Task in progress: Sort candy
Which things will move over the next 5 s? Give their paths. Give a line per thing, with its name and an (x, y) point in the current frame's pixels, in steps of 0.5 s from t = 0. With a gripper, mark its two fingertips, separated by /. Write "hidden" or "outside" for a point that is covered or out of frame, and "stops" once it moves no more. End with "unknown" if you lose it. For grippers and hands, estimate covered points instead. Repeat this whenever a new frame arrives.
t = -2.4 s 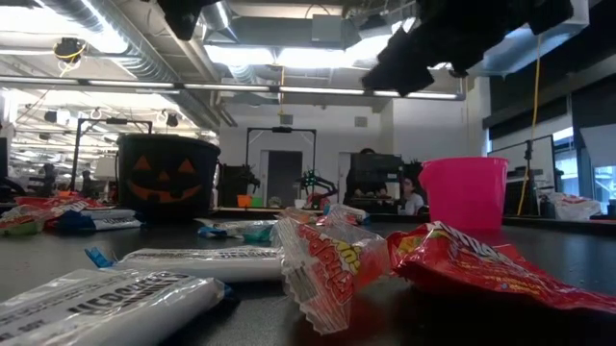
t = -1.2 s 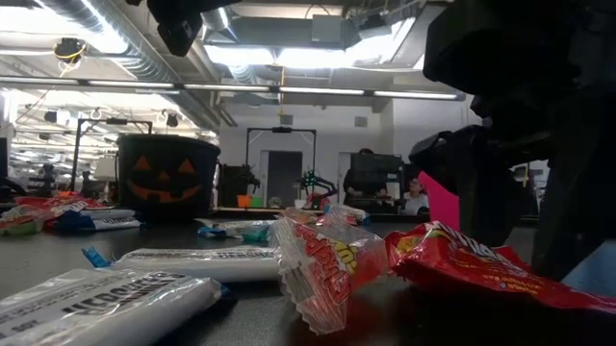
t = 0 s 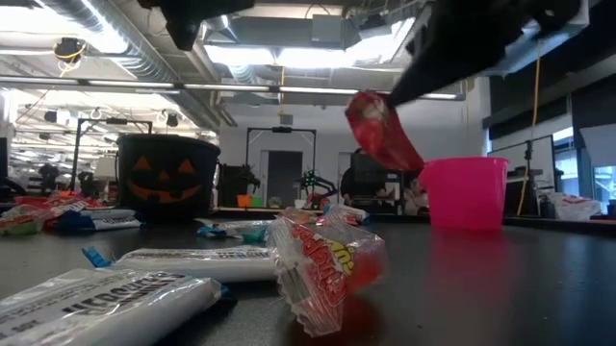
red Skittles packet: (383, 133) (353, 94) (334, 84) (322, 77) (317, 80) (290, 58) hidden hidden hidden hidden hidden
left gripper: (183, 51)/(189, 49) (234, 70)/(292, 36) (297, 65)/(321, 34) (300, 77)/(322, 48) (308, 69)/(315, 61) (279, 53)/(285, 46) outside outside outside outside (75, 169)/(152, 173)
right gripper: (387, 102)/(391, 107) (358, 71)/(362, 76) (340, 64)/(343, 69) (330, 53)/(333, 58) (326, 44)/(329, 50) (328, 12)/(332, 23) outside outside outside outside outside

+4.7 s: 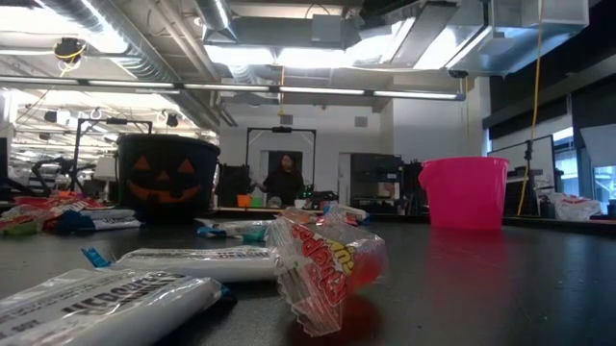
white Hershey's bar: (196, 263) (196, 263) (196, 263) (196, 263) (197, 263) (199, 262) (197, 255) (230, 155) (218, 49) (186, 60) hidden
left gripper: outside (75, 169)/(152, 173) (60, 194)/(150, 175) (111, 166)/(197, 149) (75, 226)/(169, 200) (45, 279)/(143, 243) (84, 273)/(139, 245) (148, 160)/(170, 148) (178, 40)/(188, 38) (172, 51)/(181, 48) outside

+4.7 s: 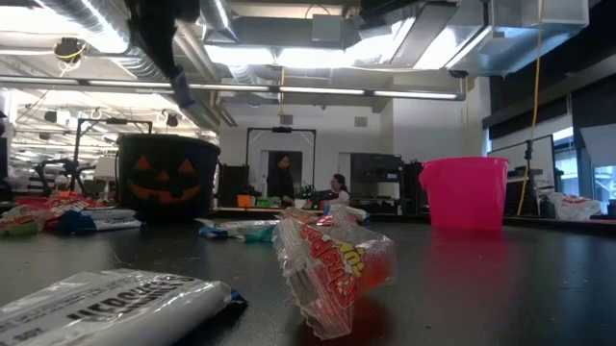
white Hershey's bar: (111, 309) (111, 309) (111, 309) (111, 309) (111, 309) (113, 306) (114, 304) (114, 303) (183, 272) (199, 261) (198, 260)
left gripper: (170, 79)/(178, 75) outside outside outside (173, 227)/(258, 217) (176, 261)/(242, 245) (172, 253)/(235, 238) (166, 233)/(231, 221) (216, 247)/(249, 229) (165, 214)/(208, 210) (156, 206)/(224, 202)

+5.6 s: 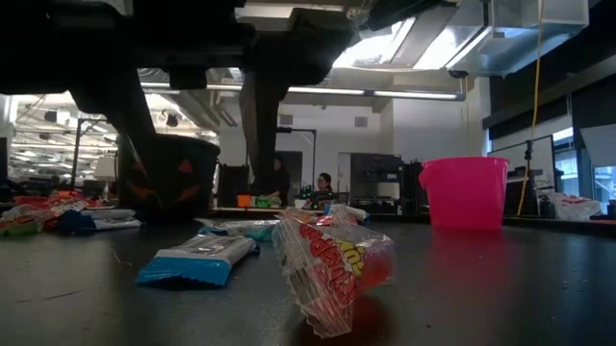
white Hershey's bar: (198, 260) (198, 260) (204, 259) (218, 253) (230, 248) (231, 247) (228, 242) (202, 161) (195, 91) (188, 83) hidden
left gripper: (166, 206)/(264, 194) (162, 250)/(259, 250) (162, 279)/(226, 257) (204, 211)/(243, 203) (227, 184)/(256, 183) (199, 256)/(257, 243) (205, 245)/(236, 235) (194, 157)/(209, 150) (190, 89)/(197, 84) (182, 82)/(186, 78) (172, 126)/(176, 121)

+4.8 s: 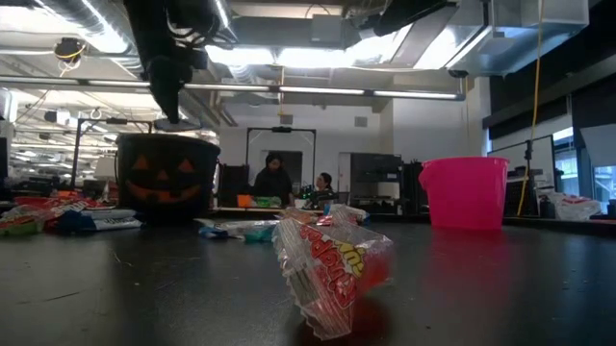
red candy in clear wrapper: (332, 271) (332, 271) (331, 259) (315, 235) (280, 222) (342, 42) (405, 45) (449, 105) hidden hidden hidden
left gripper: (173, 124)/(177, 120) (165, 85)/(170, 80) (155, 22)/(162, 17) outside outside outside outside outside outside outside (127, 152)/(136, 148)
right gripper: (374, 28)/(380, 34) (355, 50)/(363, 57) (354, 149)/(383, 162) (353, 231)/(399, 252) (300, 233)/(314, 244) (349, 37)/(355, 42) (411, 37)/(415, 41) (447, 96)/(450, 100) (455, 86)/(461, 90) (459, 54)/(467, 58) (462, 26)/(472, 30)

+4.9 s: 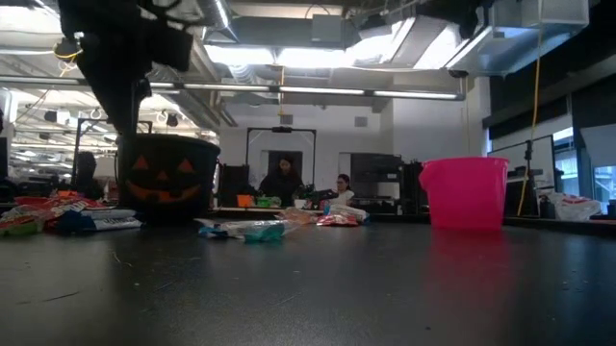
white Hershey's bar: (100, 215) (100, 215) (100, 215) (100, 215) (109, 209) (181, 101) (187, 85) (174, 109) hidden hidden hidden
left gripper: (128, 144)/(135, 140) (125, 182)/(139, 177) (115, 207)/(141, 204) (113, 222)/(137, 218) (126, 214)/(133, 210) (192, 99)/(196, 95) (193, 82)/(197, 78) (183, 107)/(187, 103) (179, 106)/(186, 101) (130, 144)/(138, 140) (81, 183)/(90, 179)
right gripper: (462, 29)/(472, 33) (464, 17)/(472, 20) (464, 12)/(471, 14) (464, 8)/(471, 10) (463, 8)/(470, 10) (461, 11)/(468, 12) (457, 14)/(464, 16) (456, 16)/(463, 18) (456, 16)/(463, 18) (454, 19)/(461, 20) (451, 22)/(459, 23)

